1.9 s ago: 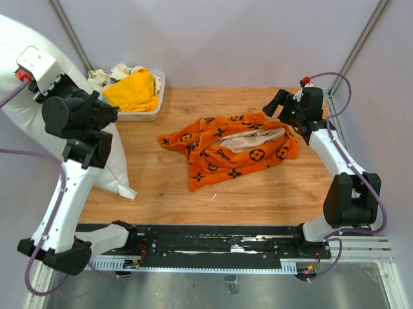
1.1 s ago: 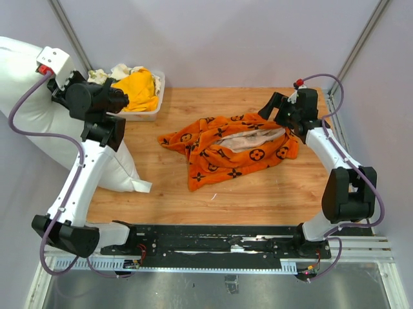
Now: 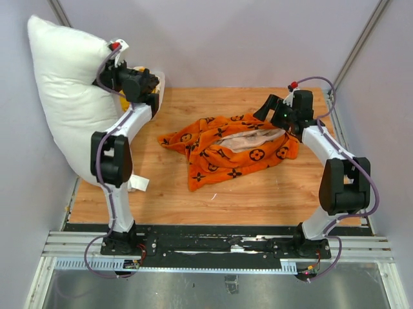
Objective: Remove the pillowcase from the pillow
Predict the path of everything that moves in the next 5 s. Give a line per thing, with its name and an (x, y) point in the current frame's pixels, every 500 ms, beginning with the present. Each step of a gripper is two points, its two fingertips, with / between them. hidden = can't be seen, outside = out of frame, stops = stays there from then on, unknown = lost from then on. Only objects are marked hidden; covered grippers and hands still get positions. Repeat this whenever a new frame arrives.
white pillow: (81, 103) (91, 111) (101, 114) (111, 114) (110, 116) (108, 116) (100, 118) stops
robot's left gripper: (92, 82)/(94, 81) (104, 83)/(116, 79) (116, 77)/(130, 72) (173, 19)/(204, 23) (181, 83)/(201, 86) (149, 87)/(169, 84) (132, 87)/(153, 83) (178, 96)/(189, 115) (175, 115)/(193, 117) (190, 137)/(205, 139) (223, 166)/(223, 166)
robot's right gripper: (254, 115)/(270, 122) (251, 117)/(266, 123) (246, 116)/(261, 121) (245, 116)/(261, 121) (246, 115)/(262, 119) (246, 117)/(261, 122) (248, 117)/(264, 122) (251, 115)/(268, 120) (279, 132)/(296, 143) (281, 145)/(291, 151) (278, 119)/(278, 120)

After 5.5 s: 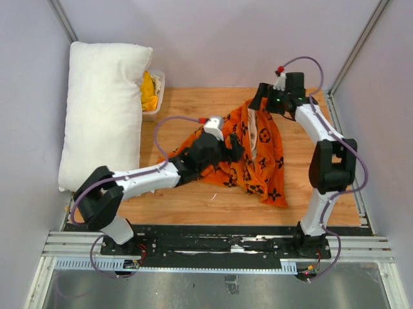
orange patterned pillowcase: (239, 154) (236, 153) (236, 153) (236, 154) (233, 153) (220, 138) (220, 116) (218, 153) (218, 153) (216, 153) (211, 152)
robot's left gripper: (226, 146)/(244, 148) (212, 120)/(230, 122) (229, 113)/(246, 117) (252, 106)/(269, 115) (256, 117)/(258, 118) (214, 86)/(214, 85) (179, 92)/(179, 92) (153, 124)/(173, 115) (165, 137)/(180, 135) (173, 151)/(174, 150) (161, 137)/(162, 137)
robot's right gripper: (249, 106)/(267, 109) (245, 135)/(264, 142) (245, 169)/(266, 174) (249, 182)/(270, 185) (258, 182)/(262, 183) (268, 129)/(270, 130) (264, 104)/(266, 103) (256, 135)/(275, 132) (277, 142)/(289, 149) (271, 161)/(279, 168) (274, 149)/(274, 150)

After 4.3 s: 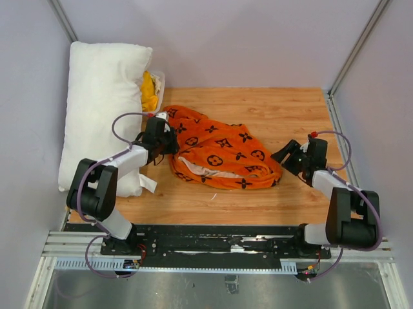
orange patterned pillowcase: (218, 153) (213, 152) (210, 151) (207, 157) (206, 160) (206, 160) (206, 160) (210, 158) (210, 158) (210, 158) (217, 116)
robot's left gripper: (171, 148)/(178, 147) (164, 145)/(165, 145) (153, 124)/(153, 123) (141, 162)/(158, 151) (150, 153)/(169, 146) (149, 153)/(168, 147) (148, 156)/(167, 149) (152, 156)/(170, 151) (163, 150)/(176, 147) (169, 142)/(169, 142) (155, 92)/(156, 92)
robot's right gripper: (272, 155)/(282, 163) (273, 163)/(273, 163) (278, 117)/(279, 117) (271, 156)/(289, 162) (263, 157)/(272, 162) (264, 158)/(270, 161) (270, 159)/(270, 159) (281, 147)/(281, 148) (279, 149)/(280, 150) (280, 147)/(280, 147) (293, 97)/(294, 97)

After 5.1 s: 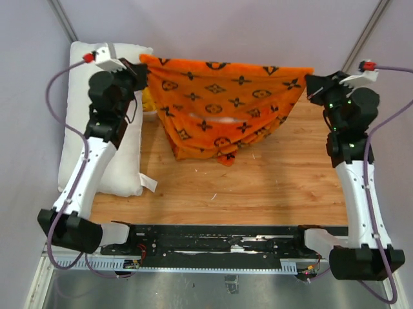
orange patterned pillowcase: (219, 104) (217, 107) (210, 122) (212, 145) (219, 129) (221, 121) (217, 124) (214, 133) (214, 150) (214, 158) (214, 159)
robot's left gripper: (144, 64)/(144, 64) (43, 31)/(43, 31) (3, 1)/(3, 1) (125, 12)/(125, 12) (162, 37)/(162, 37) (163, 44)/(163, 44) (152, 44)/(153, 44) (146, 69)/(146, 69) (144, 131)/(144, 131) (140, 163)/(140, 163) (136, 172)/(153, 161)
robot's right gripper: (308, 76)/(308, 76) (405, 53)/(406, 53) outside (326, 30)/(326, 31) (305, 49)/(306, 49) (306, 40)/(307, 40) (293, 41)/(294, 41) (295, 62)/(296, 62) (286, 134)/(287, 135) (290, 164)/(291, 165) (273, 167)/(285, 171)

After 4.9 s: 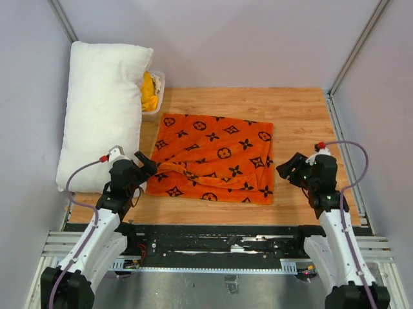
robot's left gripper: (137, 173)/(154, 162) (142, 162)/(161, 153) (141, 157)/(161, 148) (140, 151)/(161, 142) (147, 159)/(165, 152) (150, 174)/(166, 169) (163, 172)/(163, 172) (147, 154)/(148, 154) (145, 182)/(149, 180) (145, 155)/(158, 149) (170, 166)/(176, 165)
robot's right gripper: (278, 168)/(289, 173) (250, 177)/(259, 177) (250, 173)/(251, 173) (278, 156)/(279, 156) (268, 180)/(284, 181) (265, 183)/(280, 184) (269, 188)/(270, 188) (269, 175)/(270, 175) (268, 186)/(271, 186) (267, 167)/(275, 169) (241, 180)/(247, 180)

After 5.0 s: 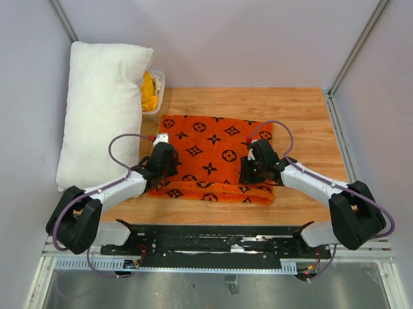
orange patterned pillowcase: (214, 160) (214, 160) (214, 160) (214, 159) (222, 154) (232, 146) stops
robot's left gripper: (170, 167)/(176, 166) (178, 188)/(182, 188) (177, 142)/(190, 140) (180, 134)/(187, 132) (181, 131)/(187, 128) (187, 114)/(195, 111) (217, 118)/(227, 117) (207, 133)/(216, 130) (184, 133)/(195, 129) (193, 136)/(207, 134) (184, 155)/(200, 150)
robot's right gripper: (240, 181)/(247, 180) (240, 195)/(247, 193) (233, 144)/(243, 144) (229, 134)/(235, 136) (252, 127)/(257, 132) (265, 114)/(270, 120) (231, 111)/(238, 114) (241, 130)/(246, 137) (273, 127)/(276, 135) (242, 122)/(250, 129) (244, 143)/(252, 152)

